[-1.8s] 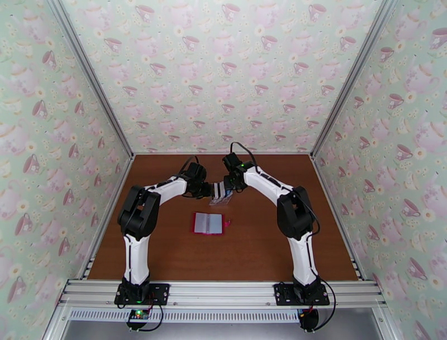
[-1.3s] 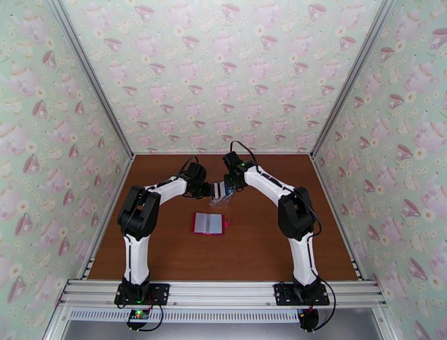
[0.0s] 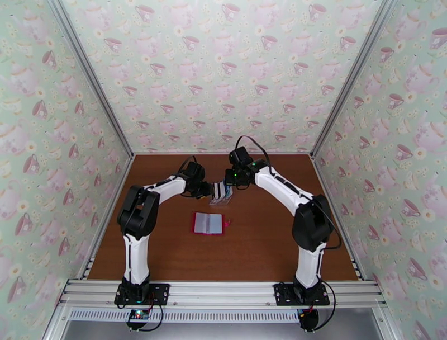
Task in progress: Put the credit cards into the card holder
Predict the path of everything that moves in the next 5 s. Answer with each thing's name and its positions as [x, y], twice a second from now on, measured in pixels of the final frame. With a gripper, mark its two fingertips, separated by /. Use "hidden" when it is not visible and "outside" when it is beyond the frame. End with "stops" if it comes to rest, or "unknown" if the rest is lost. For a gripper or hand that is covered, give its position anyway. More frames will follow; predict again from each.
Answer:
blue credit card: [228, 187] [222, 187] [217, 200] [212, 213] [213, 219] [213, 220] stops
left gripper: [210, 194]/[211, 187] [206, 187]/[206, 183] [202, 202]/[202, 197] [198, 216]/[198, 212] [198, 223]/[198, 219] stops
right gripper: [228, 184]/[226, 182] [227, 187]/[226, 183] [222, 201]/[221, 197] [217, 215]/[217, 211] [217, 222]/[217, 218] [216, 223]/[216, 220] stops

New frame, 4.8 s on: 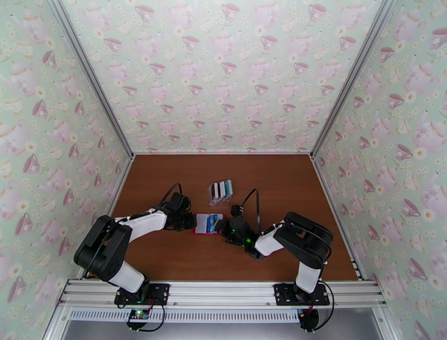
right gripper: [216, 227]/[216, 223] [216, 227]/[216, 223] [215, 226]/[215, 223] [214, 225]/[213, 222] [212, 224]/[211, 221] [212, 225]/[210, 221] [212, 225]/[210, 222] [209, 224]/[207, 221] stops

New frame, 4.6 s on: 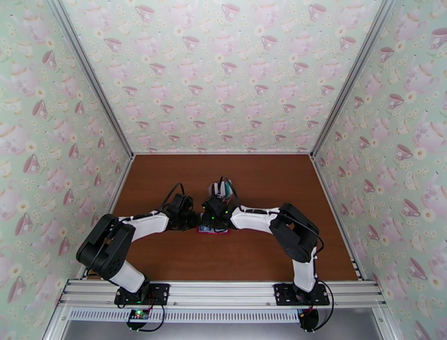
left gripper: [200, 225]/[200, 221] [203, 226]/[203, 221] [206, 226]/[206, 221] stops
right gripper: [205, 225]/[203, 222] [209, 222]/[207, 220] [213, 220]/[211, 217] stops

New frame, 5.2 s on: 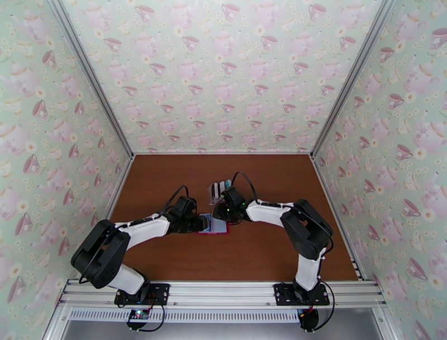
right gripper: [215, 219]/[212, 216] [214, 219]/[210, 215] [213, 220]/[208, 214] [213, 222]/[207, 213] [212, 221]/[205, 212] [212, 221]/[205, 212] [212, 221]/[206, 211] [213, 219]/[206, 210] [215, 216]/[208, 206] [216, 218]/[208, 209] [215, 219]/[208, 210]

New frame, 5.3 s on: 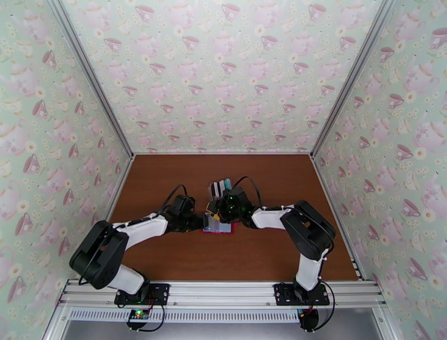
left gripper: [207, 225]/[207, 218] [200, 227]/[200, 220] [202, 223]/[203, 216] [206, 206]/[206, 199] [210, 192]/[211, 185] stops
right gripper: [214, 218]/[207, 208] [212, 222]/[205, 212] [211, 209]/[203, 199] [221, 187]/[214, 180] [230, 181]/[226, 177] [229, 186]/[225, 182] stops

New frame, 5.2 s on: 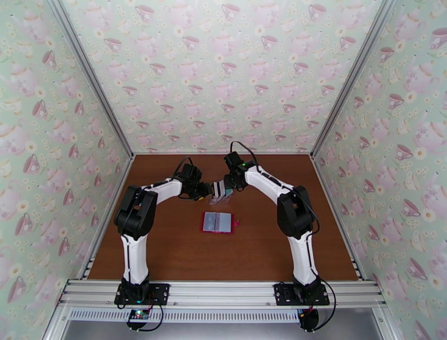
right gripper: [228, 188]/[225, 185] [230, 187]/[227, 185] [230, 187]/[227, 184] [235, 184]/[232, 180] [239, 182]/[235, 177] [241, 183]/[233, 176] [240, 186]/[233, 178] [238, 186]/[233, 179] [236, 187]/[233, 180] stops

